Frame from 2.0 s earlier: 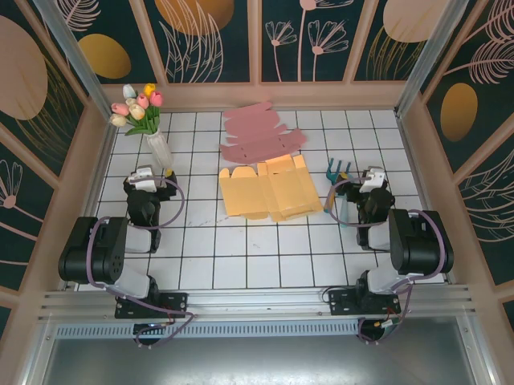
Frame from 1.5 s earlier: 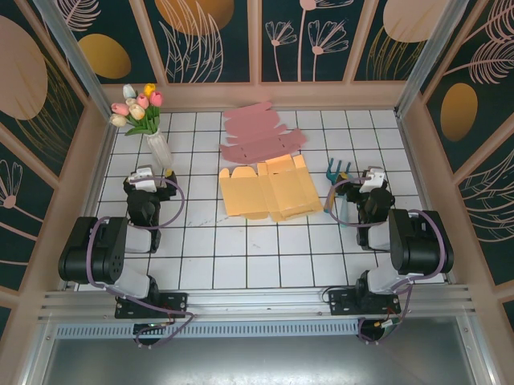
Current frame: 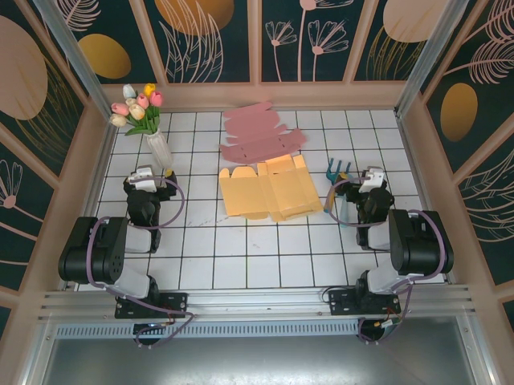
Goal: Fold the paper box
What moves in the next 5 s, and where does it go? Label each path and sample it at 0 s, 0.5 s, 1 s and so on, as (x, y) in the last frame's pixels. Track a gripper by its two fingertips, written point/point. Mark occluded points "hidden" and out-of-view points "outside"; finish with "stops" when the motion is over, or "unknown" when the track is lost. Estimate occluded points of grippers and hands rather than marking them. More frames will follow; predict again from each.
yellow paper box: (270, 192) (270, 192) (270, 192) (270, 192) (270, 192) (270, 194) (273, 201) (277, 205) (280, 206) (288, 207) (296, 211)
robot's left gripper: (138, 174)/(167, 171) (141, 173)/(169, 171) (137, 161)/(159, 152) (173, 177)/(193, 166) (181, 176)/(200, 165) (181, 179)/(200, 166) (186, 181)/(205, 170) (203, 182)/(223, 175) (234, 187)/(249, 187) (255, 204)/(268, 208) (263, 177)/(281, 183)
robot's right gripper: (344, 173)/(371, 175) (338, 148)/(367, 153) (319, 155)/(346, 162) (275, 173)/(300, 174) (256, 180)/(280, 176) (245, 194)/(268, 186) (253, 219)/(276, 207) (271, 198)/(299, 192) (286, 195)/(315, 192) (287, 196)/(315, 194) (294, 194)/(323, 194)

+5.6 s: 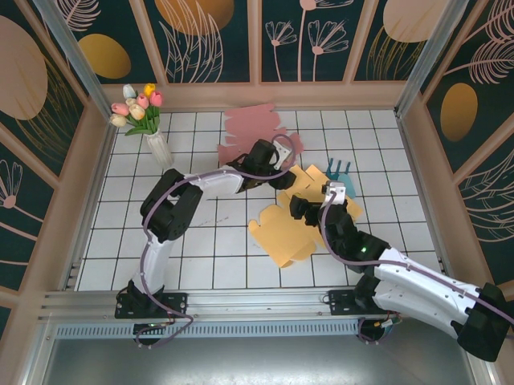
yellow paper box: (305, 215) (306, 217) (291, 217) (264, 205) (247, 198) (248, 201) (249, 203) (249, 206) (250, 208) (252, 209) (266, 209)
robot's left gripper: (279, 169)/(291, 177) (291, 178)/(295, 181) (270, 180)/(271, 180) (222, 178)/(223, 178) (204, 185)/(205, 186) (206, 188)/(207, 189) (207, 189)/(208, 189) (208, 190)/(208, 190) (208, 190)/(208, 190) (205, 188)/(210, 190) (192, 181)/(199, 182)
robot's right gripper: (298, 195)/(327, 196) (298, 195)/(327, 195) (291, 192)/(320, 191) (258, 156)/(276, 141) (264, 153)/(266, 132) (263, 158)/(262, 147) (267, 166)/(265, 157) (268, 166)/(267, 160) (269, 169)/(268, 162) (272, 171)/(271, 170) (286, 174)/(286, 173)

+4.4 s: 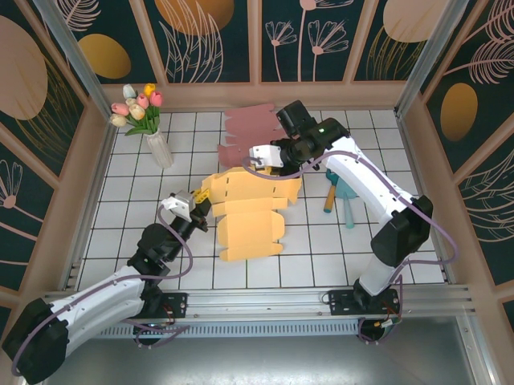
yellow paper box: (251, 209) (265, 209) (269, 208) (274, 201) (275, 199) (277, 201) (280, 206) (279, 205) stops
robot's left gripper: (208, 190)/(208, 190) (191, 181)/(198, 182) (212, 179)/(218, 180) (242, 165)/(244, 165) (252, 161)/(253, 161) (257, 166)/(258, 166) (248, 181)/(250, 181) (259, 186)/(260, 186) (252, 180)/(255, 180) (242, 189)/(252, 188) (243, 189)/(252, 187)
robot's right gripper: (271, 170)/(270, 169) (284, 174)/(284, 173) (289, 174)/(289, 173) (293, 166)/(293, 165) (294, 166)/(294, 165) (297, 171)/(297, 170) (296, 177)/(296, 176) stops

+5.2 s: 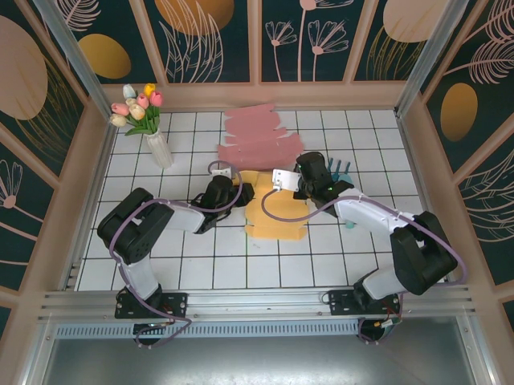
yellow paper box: (277, 201) (278, 201) (279, 205) (282, 218) (285, 233) (291, 235) (282, 217) (284, 218) (285, 220) stops
robot's left gripper: (241, 189)/(250, 187) (264, 188)/(271, 188) (255, 195)/(262, 195) (208, 197)/(217, 197) (221, 212)/(231, 216) (231, 218)/(240, 223) (225, 210)/(234, 215) (225, 217)/(234, 221) (235, 215)/(243, 220) (242, 215)/(249, 219) (250, 216)/(257, 220)
robot's right gripper: (295, 176)/(295, 175) (295, 175)/(295, 174) (295, 176)/(295, 175) (292, 190)/(292, 189) (291, 196)/(291, 196) (292, 197)/(292, 196) (285, 185)/(285, 184) (284, 188)/(284, 188) stops

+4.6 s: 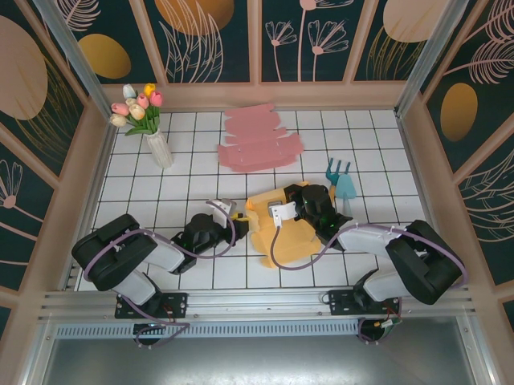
yellow paper box: (286, 222) (288, 223) (288, 224) (286, 223) (281, 220) (277, 218) (271, 215) (271, 217) stops
robot's left gripper: (243, 215)/(250, 219) (251, 216)/(258, 220) (253, 215)/(261, 219) (253, 210)/(262, 213) (252, 204)/(255, 205) (247, 197)/(248, 197) (242, 193)/(243, 193) (237, 196)/(245, 196) (233, 198)/(247, 199) (238, 195)/(252, 197) (248, 184)/(249, 185)

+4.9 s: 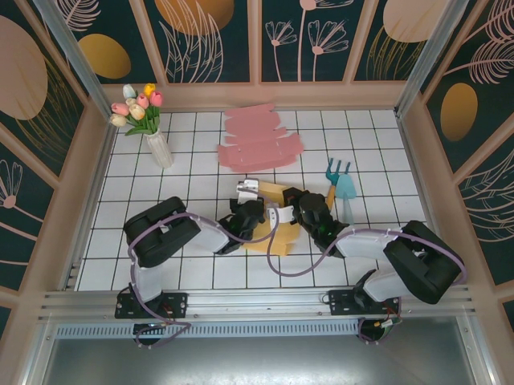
yellow paper box: (275, 217) (275, 218) (274, 219) (273, 220) (272, 228) (271, 233) stops
robot's left gripper: (248, 186)/(249, 186) (244, 187)/(250, 187) (238, 190)/(254, 194) (233, 197)/(249, 206) (233, 207)/(249, 221) (237, 216)/(252, 239) (236, 214)/(248, 238) (244, 200)/(251, 226) (246, 204)/(251, 228) (247, 204)/(251, 221) (249, 202)/(253, 212)
robot's right gripper: (284, 191)/(284, 191) (285, 191)/(285, 190) (284, 190)/(284, 190) (284, 192)/(284, 192) (281, 198)/(281, 198) (279, 202)/(279, 202) stops

